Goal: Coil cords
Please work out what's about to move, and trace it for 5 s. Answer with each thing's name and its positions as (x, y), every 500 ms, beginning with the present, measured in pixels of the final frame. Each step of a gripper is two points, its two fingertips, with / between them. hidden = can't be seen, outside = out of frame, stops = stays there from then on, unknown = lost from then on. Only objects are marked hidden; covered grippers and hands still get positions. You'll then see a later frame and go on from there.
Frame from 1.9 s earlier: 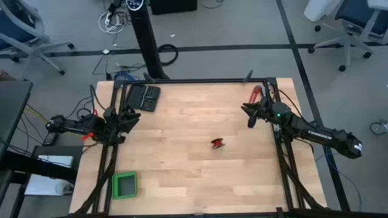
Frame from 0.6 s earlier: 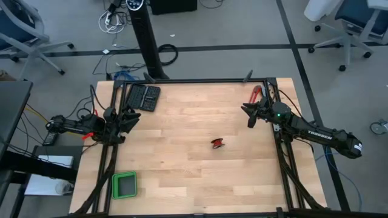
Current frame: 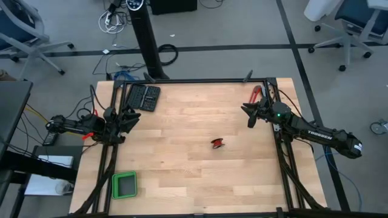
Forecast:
robot's left gripper: (141, 115)/(140, 120) (141, 115)/(140, 120) (142, 116)/(140, 120) (157, 121)/(157, 125) (178, 127)/(179, 132) (197, 130)/(198, 134) (204, 135)/(205, 139) (207, 136)/(208, 141) (207, 136)/(208, 141) (207, 138)/(207, 143) (206, 143)/(206, 148)
robot's right gripper: (241, 107)/(243, 105) (241, 107)/(243, 105) (242, 103)/(243, 101) (236, 110)/(237, 108) (231, 117)/(231, 114) (226, 125)/(226, 122) (228, 135)/(227, 132) (226, 138)/(226, 135) (226, 136)/(226, 133) (225, 138)/(225, 136) (227, 148)/(227, 146)

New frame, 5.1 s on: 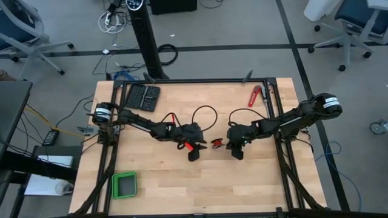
red wire spool: (218, 144) (218, 144) (217, 144) (216, 144) (215, 144) (213, 137) (211, 130) (212, 130) (215, 135) (216, 141) (212, 141)
thin red wire: (218, 144) (218, 144) (217, 144) (216, 144) (215, 144) (213, 137) (211, 131) (212, 131) (215, 135) (217, 140) (213, 140)
robot's left gripper: (206, 143)/(207, 148) (208, 140)/(209, 145) (211, 139)/(211, 144) (211, 138)/(212, 143) (211, 143)/(211, 143) (208, 137)/(208, 137) (207, 126)/(207, 126) (208, 125)/(208, 125) (211, 131)/(211, 131) (213, 137)/(213, 137) (210, 139)/(210, 139)
robot's right gripper: (226, 149)/(226, 146) (227, 148)/(227, 145) (224, 147)/(224, 145) (221, 147)/(221, 144) (220, 147)/(220, 144) (224, 139)/(224, 137) (220, 132)/(221, 130) (219, 132)/(220, 129) (224, 133)/(224, 130) (227, 133)/(228, 130) (223, 138)/(224, 135)

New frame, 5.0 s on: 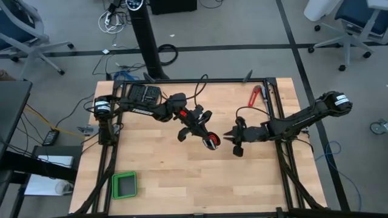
red wire spool: (212, 141) (216, 135) (218, 131) (218, 131) (218, 130) (218, 130) (222, 114) (219, 121) (215, 110) (214, 112) (214, 115)
thin red wire: (213, 140) (217, 133) (218, 130) (219, 130) (219, 129) (219, 128) (222, 113) (219, 119) (219, 113) (220, 115) (220, 116)
robot's left gripper: (210, 139)/(210, 139) (214, 132)/(214, 132) (215, 129)/(215, 129) (214, 130)/(214, 130) (214, 129)/(214, 129) (215, 128)/(215, 128) (218, 114)/(218, 114) (214, 119)/(214, 119) (209, 109)/(209, 109) (211, 110)/(211, 110) (200, 118)/(200, 118)
robot's right gripper: (223, 138)/(224, 135) (221, 140)/(222, 137) (221, 140)/(221, 137) (222, 138)/(222, 135) (220, 135)/(221, 132) (221, 133)/(221, 133) (220, 126)/(220, 126) (223, 119)/(223, 119) (228, 119)/(228, 119) (213, 127)/(213, 127) (232, 114)/(232, 114)

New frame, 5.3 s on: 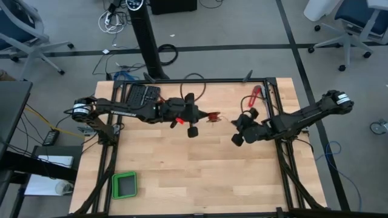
red wire spool: (213, 117) (206, 120) (198, 123) (209, 130) (215, 102) (199, 104) (206, 99) (213, 95) (206, 92) hidden (209, 140)
thin red wire: (221, 117) (220, 116) (220, 115) (228, 124) (215, 122) (214, 128) (216, 124) (218, 119) (208, 134) (214, 123) (227, 134)
robot's left gripper: (209, 115)/(209, 115) (206, 108)/(206, 108) (193, 117)/(193, 117) (205, 126)/(205, 126) (210, 100)/(210, 100) (194, 101)/(194, 101) (193, 127)/(193, 127) (215, 110)/(215, 110) (200, 91)/(200, 91) (184, 112)/(184, 112) (199, 139)/(199, 139)
robot's right gripper: (232, 122)/(232, 122) (213, 137)/(213, 137) (233, 118)/(233, 118) (241, 116)/(241, 116) (220, 134)/(220, 134) (225, 144)/(225, 144) (247, 107)/(247, 107) (238, 122)/(238, 122) (224, 152)/(224, 152) (236, 122)/(236, 122) (241, 115)/(241, 115)

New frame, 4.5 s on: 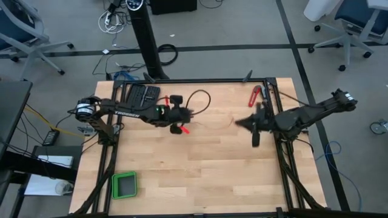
red wire spool: hidden (209, 140) (215, 109) hidden (189, 128) hidden (198, 124) (203, 113) (211, 96) (216, 86) (218, 87)
thin red wire: (214, 123) (227, 134) (220, 130) (214, 135) (219, 125) (223, 120) (224, 125) (223, 125) (219, 125) (219, 128) (224, 134)
robot's left gripper: (184, 112)/(184, 112) (199, 139)/(199, 139) (214, 105)/(214, 105) (194, 101)/(194, 101) (185, 117)/(185, 117) (178, 125)/(178, 125) (177, 120)/(177, 120) (214, 107)/(214, 107) (208, 85)/(208, 85) (211, 87)/(211, 87) (212, 88)/(212, 88)
robot's right gripper: (236, 122)/(236, 122) (241, 115)/(241, 115) (225, 140)/(225, 140) (231, 158)/(231, 157) (245, 106)/(245, 106) (251, 107)/(251, 107) (251, 118)/(251, 118) (238, 130)/(238, 130) (228, 160)/(228, 160) (229, 148)/(229, 144) (228, 118)/(231, 113)

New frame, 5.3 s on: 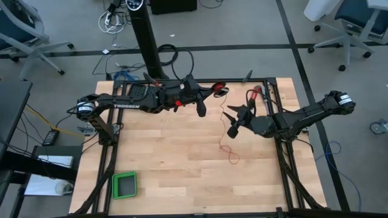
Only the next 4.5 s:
red wire spool: (220, 90) (221, 90) (221, 90) (217, 87) (208, 101) (210, 103) (219, 99) (212, 102) (209, 110) (224, 106)
robot's left gripper: (215, 90)/(215, 90) (216, 92)/(216, 92) (216, 91)/(216, 91) (214, 86)/(214, 86) (201, 100)/(201, 100) (204, 107)/(204, 107) (216, 95)/(216, 95) (205, 102)/(205, 102) (204, 112)/(204, 112) (219, 104)/(219, 104)
robot's right gripper: (224, 112)/(227, 106) (220, 106)/(224, 101) (221, 105)/(221, 104) (212, 110)/(212, 110) (211, 116)/(211, 116) (233, 111)/(233, 111) (221, 120)/(221, 120) (216, 131)/(216, 131) (239, 112)/(239, 112) (236, 124)/(236, 124)

